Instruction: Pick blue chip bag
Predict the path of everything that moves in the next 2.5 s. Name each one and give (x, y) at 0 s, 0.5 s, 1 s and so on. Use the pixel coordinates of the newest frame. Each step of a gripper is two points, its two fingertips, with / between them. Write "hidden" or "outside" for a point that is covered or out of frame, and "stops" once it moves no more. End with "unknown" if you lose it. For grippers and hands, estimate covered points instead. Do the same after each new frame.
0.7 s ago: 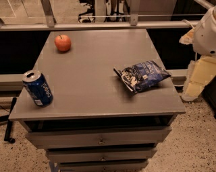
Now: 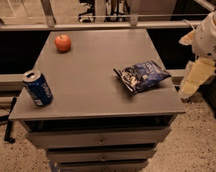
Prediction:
blue chip bag: (142, 76) (142, 76) (142, 76) (139, 73) (137, 70) (141, 65)
robot gripper: (183, 96)/(180, 42) (173, 89)/(177, 45) (162, 87)/(171, 51) (153, 82)/(160, 60) (151, 75)/(156, 64) (155, 61)/(158, 54)

